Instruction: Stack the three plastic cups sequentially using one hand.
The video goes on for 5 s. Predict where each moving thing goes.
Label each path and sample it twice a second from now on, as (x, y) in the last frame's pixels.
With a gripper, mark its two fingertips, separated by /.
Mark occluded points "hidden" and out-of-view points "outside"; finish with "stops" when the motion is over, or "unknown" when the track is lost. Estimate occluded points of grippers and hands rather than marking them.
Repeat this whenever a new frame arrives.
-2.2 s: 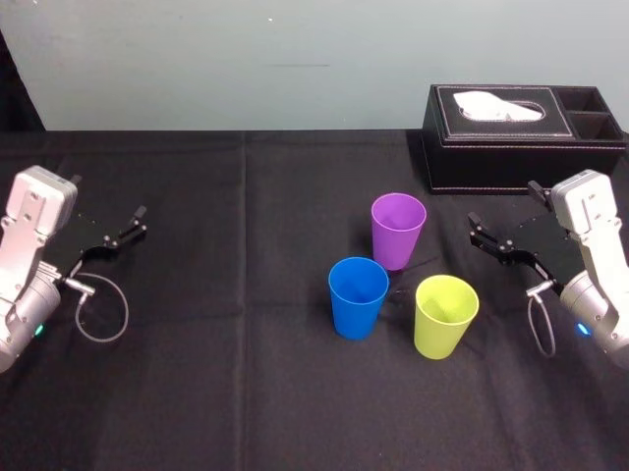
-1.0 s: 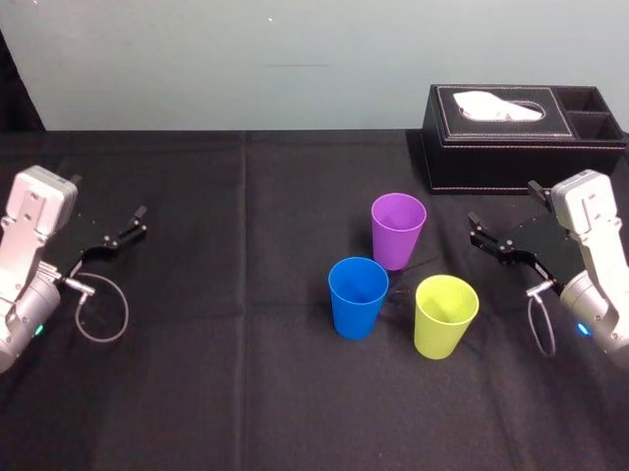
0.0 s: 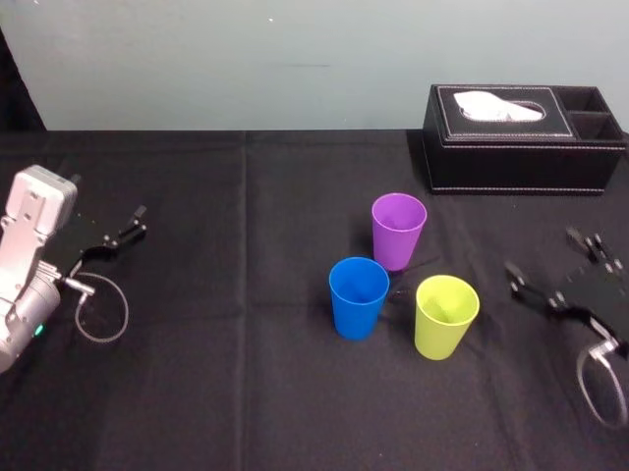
lime green plastic cup: (445, 315) (445, 315) (445, 315) (445, 315) (445, 315) (445, 315) (445, 315) (446, 313) (450, 284) (443, 223) (430, 174)
robot's right gripper: (509, 267)/(564, 237) (500, 340)/(544, 296) (476, 354)/(512, 308) (454, 354)/(490, 311) (441, 342)/(478, 301) (429, 331)/(466, 291) (421, 325)/(459, 287) (425, 321)/(455, 290) (429, 297)/(458, 268) (421, 222)/(454, 192) (405, 177)/(439, 151)

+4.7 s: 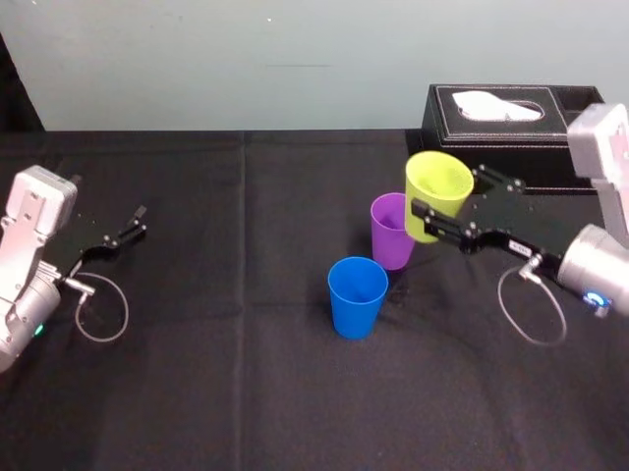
lime green plastic cup: (436, 194) (426, 161) (417, 159) (411, 168) (405, 177) (399, 188) (399, 191) (397, 223) stops
robot's right gripper: (413, 201)/(446, 173) (403, 165)/(437, 141) (394, 163)/(427, 140) (389, 173)/(422, 151) (384, 178)/(417, 156) (378, 192)/(410, 170) (376, 195)/(411, 170) (374, 197)/(416, 167) (380, 189)/(424, 156) (409, 235)/(452, 197) (431, 289)/(471, 247)

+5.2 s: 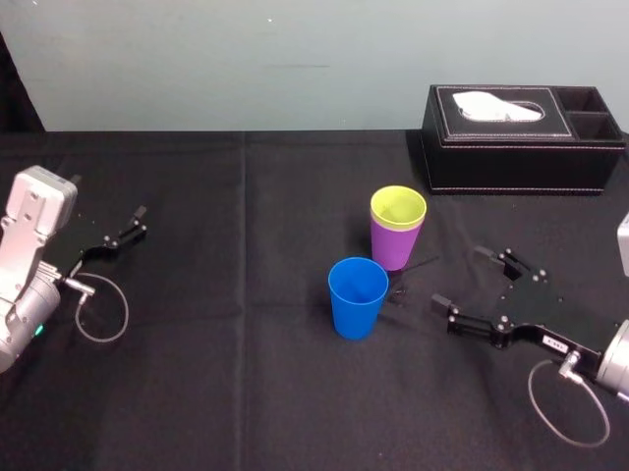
robot's right gripper: (432, 300)/(471, 257) (434, 310)/(473, 267) (429, 325)/(467, 281) (422, 331)/(459, 287) (415, 344)/(451, 298) (393, 345)/(425, 298) (365, 336)/(398, 293) (353, 327)/(387, 286) (337, 319)/(371, 277) (326, 316)/(360, 274) (325, 314)/(358, 274)

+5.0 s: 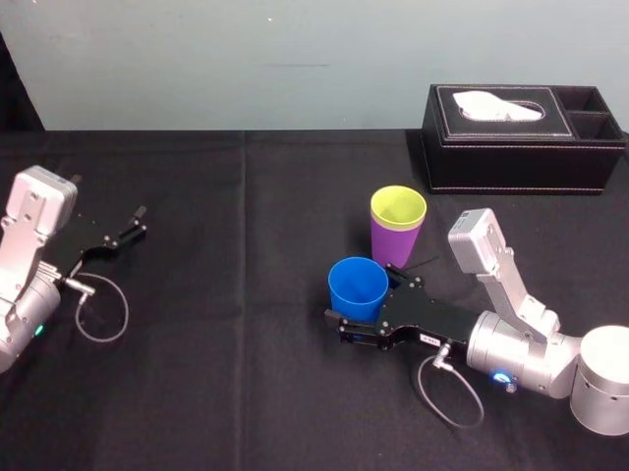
blue plastic cup: (358, 296) (358, 289) (368, 244) (389, 174) (401, 155) (405, 164) (405, 175) (402, 183) (401, 192) (400, 205) (399, 216)
robot's right gripper: (325, 314)/(358, 274) (329, 309)/(354, 278) (339, 256)/(366, 226) (362, 165)/(393, 140) (375, 159)/(405, 138) (378, 169)/(408, 148) (378, 181)/(408, 160) (375, 191)/(404, 171) (371, 193)/(410, 166) (390, 175)/(434, 149) (464, 155)/(521, 149)

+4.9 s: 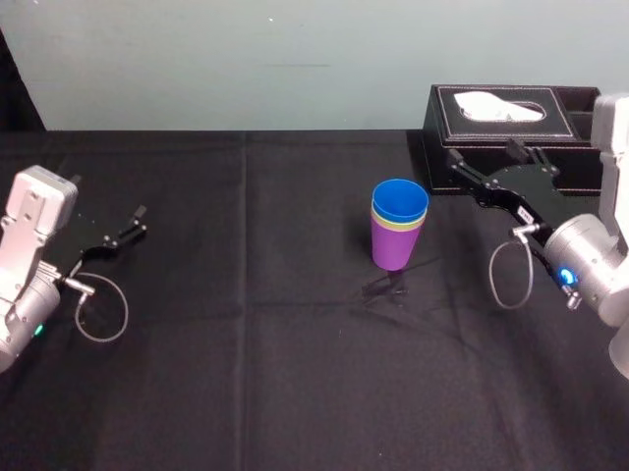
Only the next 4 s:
robot's right gripper: (453, 154)/(509, 144) (473, 181)/(532, 178) stops

